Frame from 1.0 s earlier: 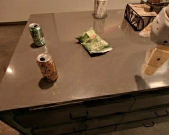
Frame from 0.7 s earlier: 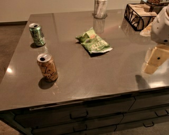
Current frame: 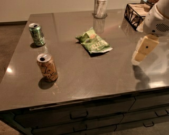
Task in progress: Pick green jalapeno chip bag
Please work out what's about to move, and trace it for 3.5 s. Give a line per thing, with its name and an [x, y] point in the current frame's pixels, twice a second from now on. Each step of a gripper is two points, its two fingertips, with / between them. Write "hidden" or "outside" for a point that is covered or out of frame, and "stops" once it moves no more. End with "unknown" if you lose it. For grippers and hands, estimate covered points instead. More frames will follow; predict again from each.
green jalapeno chip bag: [93, 42] [93, 42] [93, 42] [93, 42] [93, 42] [94, 41] [94, 39] [94, 35]
robot gripper: [135, 63]/[137, 30] [120, 54]/[126, 27] [104, 49]/[112, 27] [94, 47]/[102, 29] [89, 47]/[96, 31] [91, 47]/[93, 35] [93, 43]/[92, 36] [94, 37]/[93, 30]

